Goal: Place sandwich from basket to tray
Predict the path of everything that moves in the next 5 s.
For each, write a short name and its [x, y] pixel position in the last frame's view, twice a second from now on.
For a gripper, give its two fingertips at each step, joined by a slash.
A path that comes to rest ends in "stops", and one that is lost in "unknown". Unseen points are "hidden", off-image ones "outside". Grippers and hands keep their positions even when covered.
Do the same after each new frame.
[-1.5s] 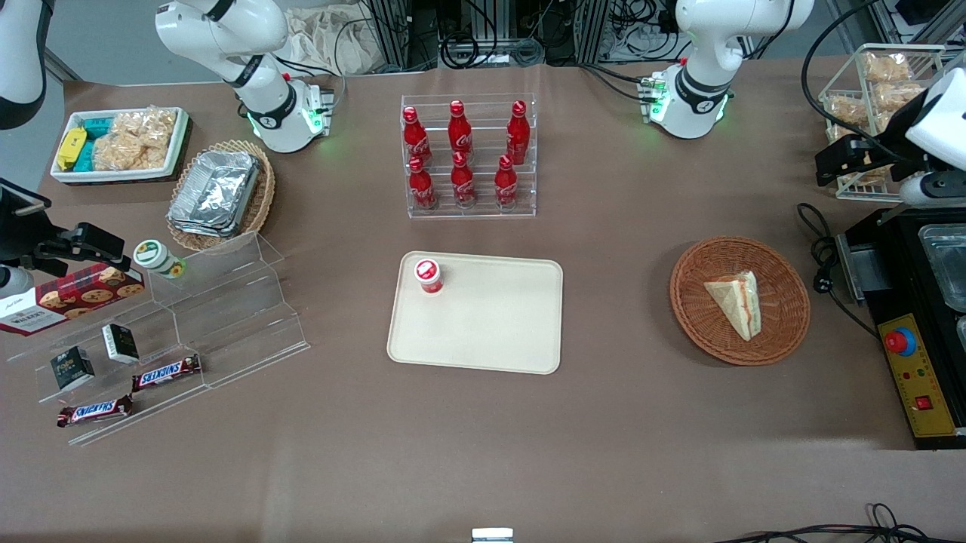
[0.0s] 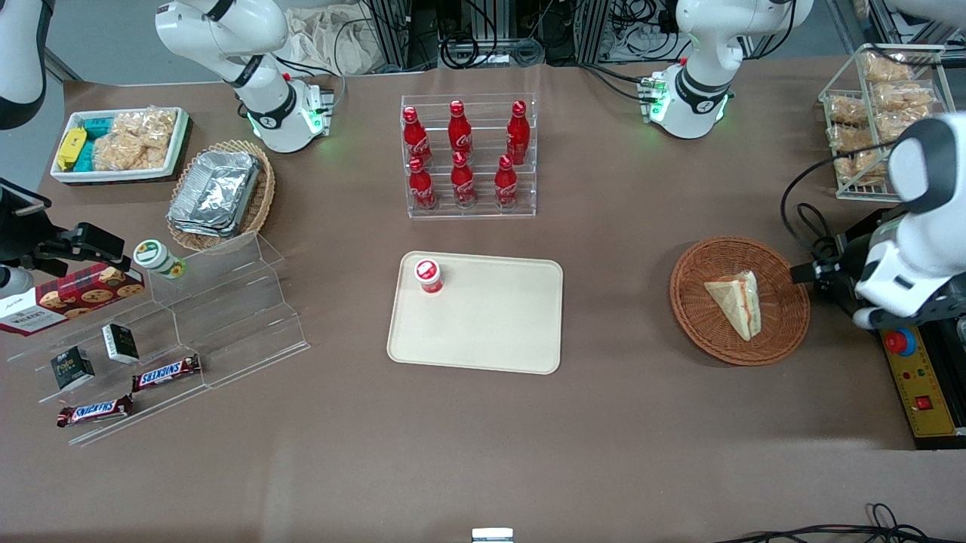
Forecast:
triangular sandwich: [737, 302] [737, 302] [737, 302] [737, 302] [725, 306] [660, 306] [601, 306] [569, 304] [543, 303] stops
gripper: [796, 283]/[846, 274] [761, 310]/[803, 299] [737, 308]/[775, 296] [726, 304]/[754, 293] [718, 301]/[731, 296] [658, 279]/[672, 276] [573, 291]/[586, 290] [540, 295]/[551, 295] [537, 297]/[551, 297] [523, 303]/[558, 304] [568, 313]/[616, 304]

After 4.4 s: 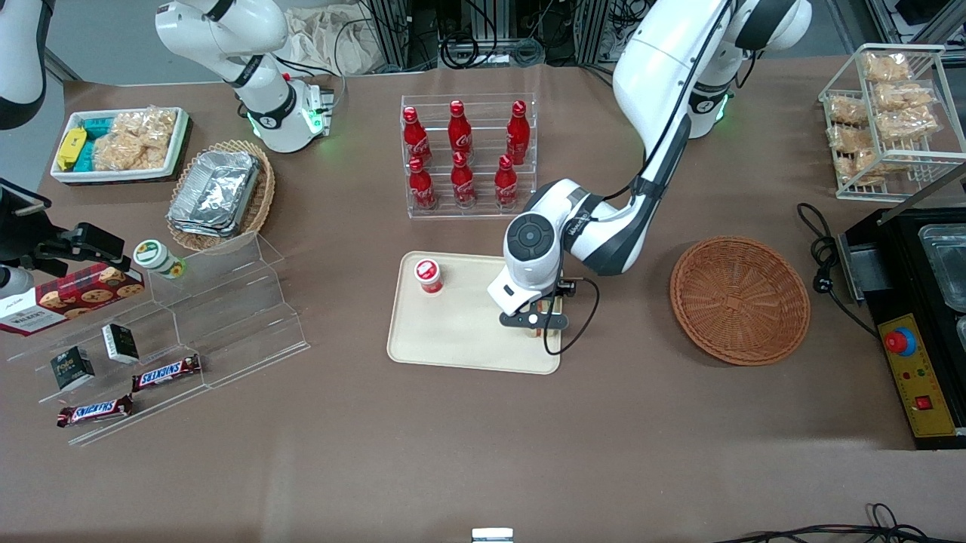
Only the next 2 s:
gripper: [527, 300]/[557, 301] [548, 312]/[595, 306] [673, 296]/[727, 281] [753, 239]/[814, 228] [829, 168]/[896, 161]

